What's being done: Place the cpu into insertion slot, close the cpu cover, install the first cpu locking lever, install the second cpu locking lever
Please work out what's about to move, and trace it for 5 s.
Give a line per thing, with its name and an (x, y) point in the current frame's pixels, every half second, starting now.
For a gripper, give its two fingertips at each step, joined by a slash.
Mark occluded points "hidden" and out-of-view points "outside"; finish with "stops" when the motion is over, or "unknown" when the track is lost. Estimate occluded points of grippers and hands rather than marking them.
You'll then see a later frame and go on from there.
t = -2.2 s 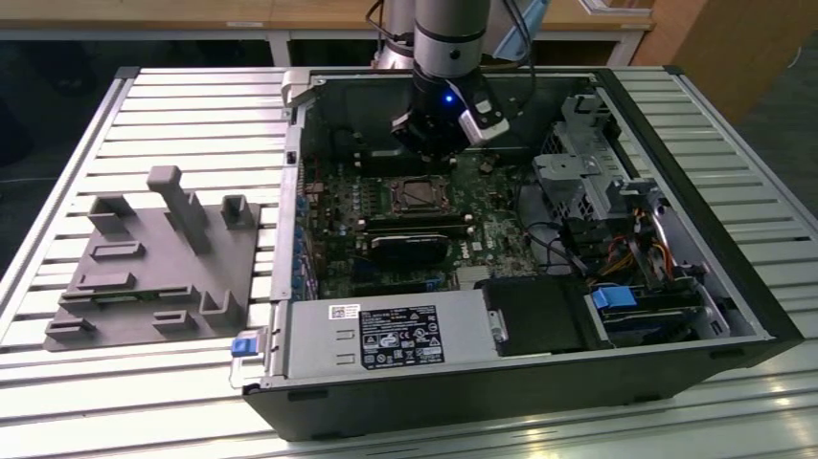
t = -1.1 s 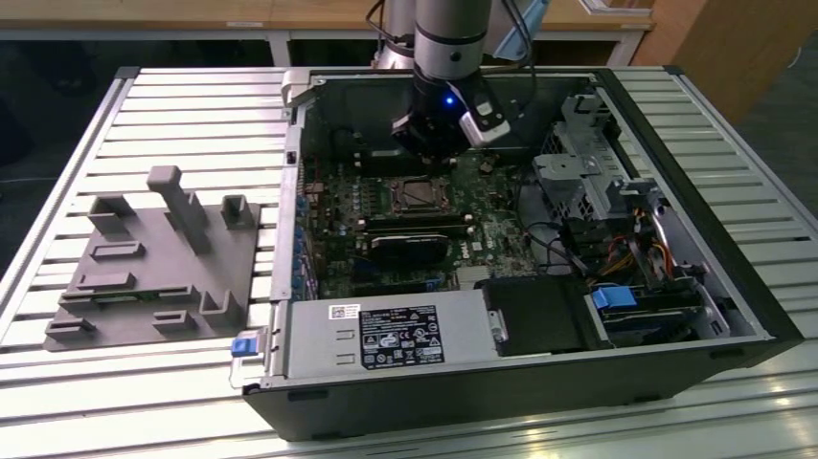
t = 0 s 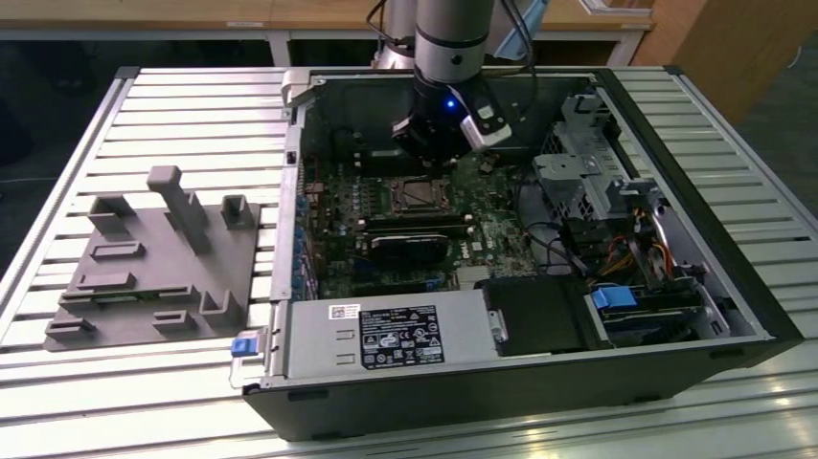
gripper: (435, 185)/(434, 185) (435, 184)/(434, 184) (435, 182)/(435, 182) (435, 184)/(435, 184) (436, 188)/(436, 188) (437, 188)/(437, 188) (437, 185)/(437, 185) (439, 192)/(438, 192) (439, 197)/(439, 197) (439, 200)/(438, 200) (439, 205)/(439, 205)

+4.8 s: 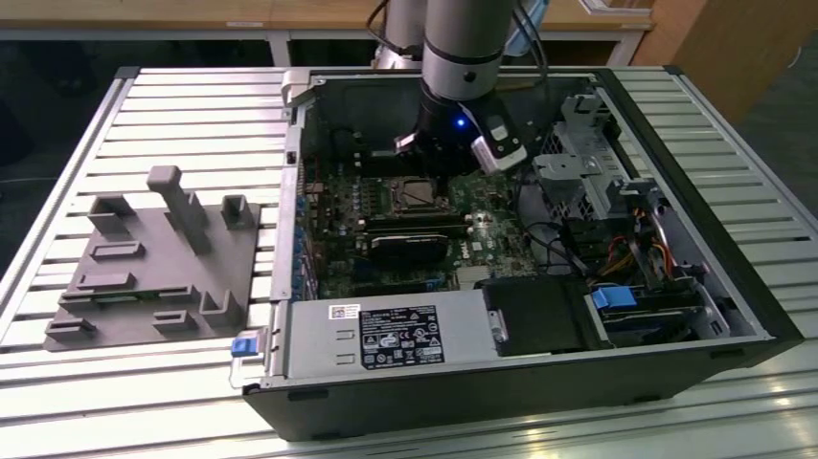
gripper: (439, 202)/(439, 202) (438, 207)/(437, 207) (428, 210)/(427, 210) (419, 212)/(419, 212) (417, 215)/(416, 215) (416, 217)/(415, 217) (414, 216)/(413, 216) (407, 218)/(407, 218) (405, 220)/(404, 220) stops

